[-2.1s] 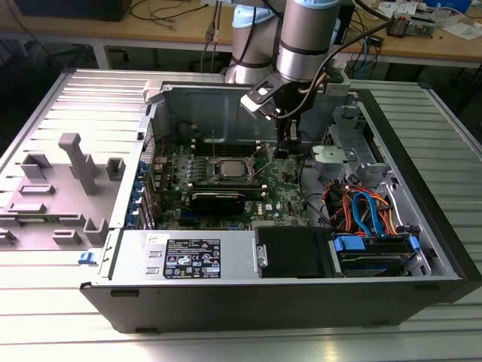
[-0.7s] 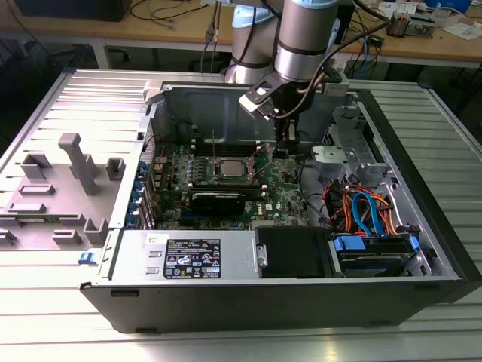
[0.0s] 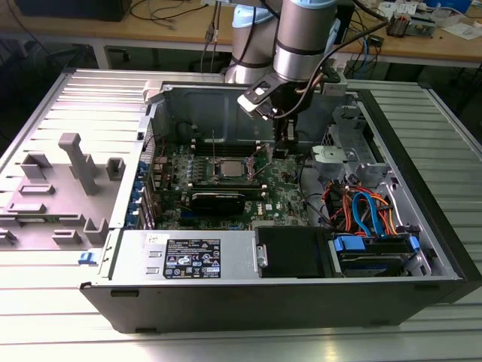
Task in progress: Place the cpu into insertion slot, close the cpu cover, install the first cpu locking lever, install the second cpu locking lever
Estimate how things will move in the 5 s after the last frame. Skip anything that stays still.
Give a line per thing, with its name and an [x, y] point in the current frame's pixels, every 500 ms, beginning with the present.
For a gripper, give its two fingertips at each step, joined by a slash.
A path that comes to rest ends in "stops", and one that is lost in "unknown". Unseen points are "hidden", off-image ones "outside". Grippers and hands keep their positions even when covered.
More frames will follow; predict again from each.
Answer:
gripper: [278, 156]/[278, 156] [277, 156]/[277, 156] [276, 156]/[276, 156] [275, 156]/[275, 156] [274, 156]/[274, 156] [273, 156]/[273, 156] [273, 156]/[273, 156] [272, 156]/[272, 156] [270, 156]/[270, 156] stops

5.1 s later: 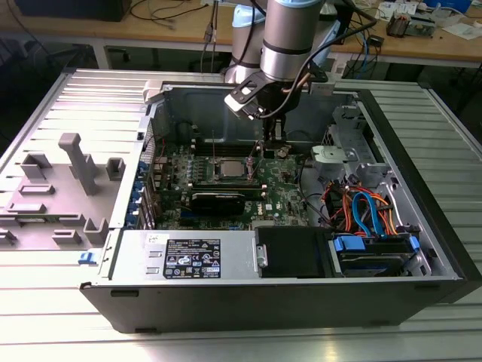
gripper: [268, 156]/[268, 156] [267, 156]/[267, 156] [267, 156]/[267, 156] [266, 156]/[266, 156] [265, 156]/[265, 156] [264, 156]/[264, 156] [263, 156]/[263, 156] [263, 156]/[263, 156] [261, 156]/[261, 156] stops

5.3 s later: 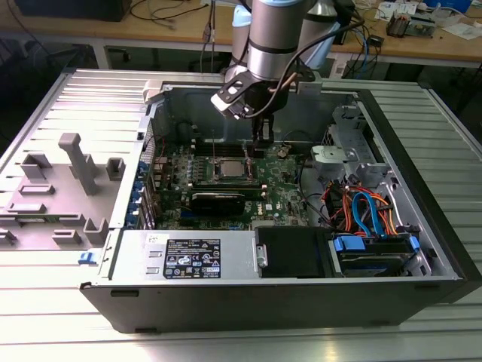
metal cpu cover: [246, 159] [243, 161] [240, 163] [237, 165] [233, 167] stops
gripper: [257, 156]/[257, 156] [255, 156]/[255, 156] [255, 156]/[255, 156] [253, 156]/[253, 156] [252, 157]/[252, 156] [252, 157]/[252, 156] [251, 157]/[251, 156] [250, 157]/[250, 156] stops

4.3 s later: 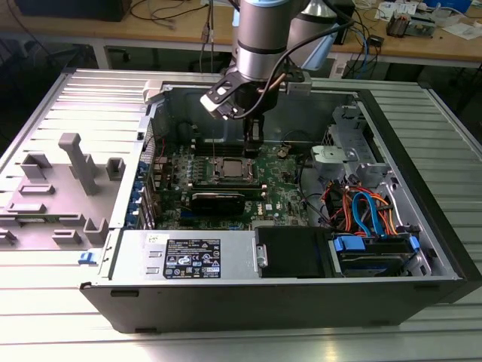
gripper: [249, 157]/[249, 156] [248, 157]/[248, 156] [247, 157]/[247, 156] [246, 157]/[246, 156] [245, 157]/[245, 156] [244, 157]/[244, 157] [242, 157]/[242, 157] [241, 157]/[241, 157] [239, 157]/[239, 157] stops

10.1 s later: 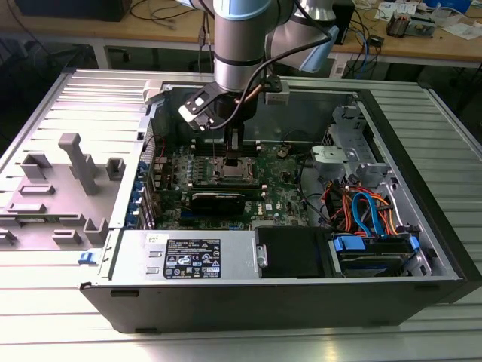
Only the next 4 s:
gripper: [232, 164]/[232, 164] [229, 164]/[229, 164] [225, 164]/[225, 164] [221, 165]/[221, 165] stops

